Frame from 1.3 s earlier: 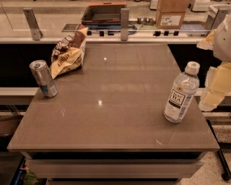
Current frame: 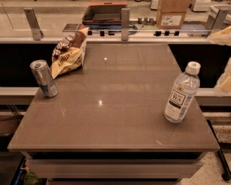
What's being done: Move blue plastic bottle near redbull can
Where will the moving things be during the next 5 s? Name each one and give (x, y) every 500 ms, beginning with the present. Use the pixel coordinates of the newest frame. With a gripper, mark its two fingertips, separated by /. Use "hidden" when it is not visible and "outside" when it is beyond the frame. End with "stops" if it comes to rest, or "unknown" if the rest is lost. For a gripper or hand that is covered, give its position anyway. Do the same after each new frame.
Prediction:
clear plastic tea bottle: (182, 94) (182, 94) (182, 94) (182, 94) (182, 94) (181, 94) (180, 95) (179, 94) (176, 91) (159, 82) (139, 76)
robot gripper: (215, 93)/(208, 38) (206, 97)/(199, 46) (199, 105)/(195, 54) (193, 116)/(190, 64) (184, 118)/(184, 73) (177, 114)/(179, 78) (173, 105)/(177, 84) (172, 103)/(176, 84) (169, 99)/(172, 80) (150, 90)/(155, 73) (129, 82)/(133, 68)

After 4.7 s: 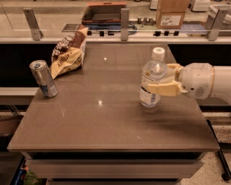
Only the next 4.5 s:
clear plastic tea bottle: (153, 79) (131, 76) (109, 74) (88, 76) (73, 78) (65, 79) (64, 79) (63, 80) (61, 82) (64, 80)
robot gripper: (143, 87)/(149, 70) (121, 81)/(126, 67) (99, 78)/(103, 66) (77, 79)/(82, 67) (61, 81)/(67, 68) (53, 83)/(59, 70) (52, 85)/(58, 70) (50, 86)/(57, 70) (47, 90)/(55, 69) (45, 98)/(58, 63)

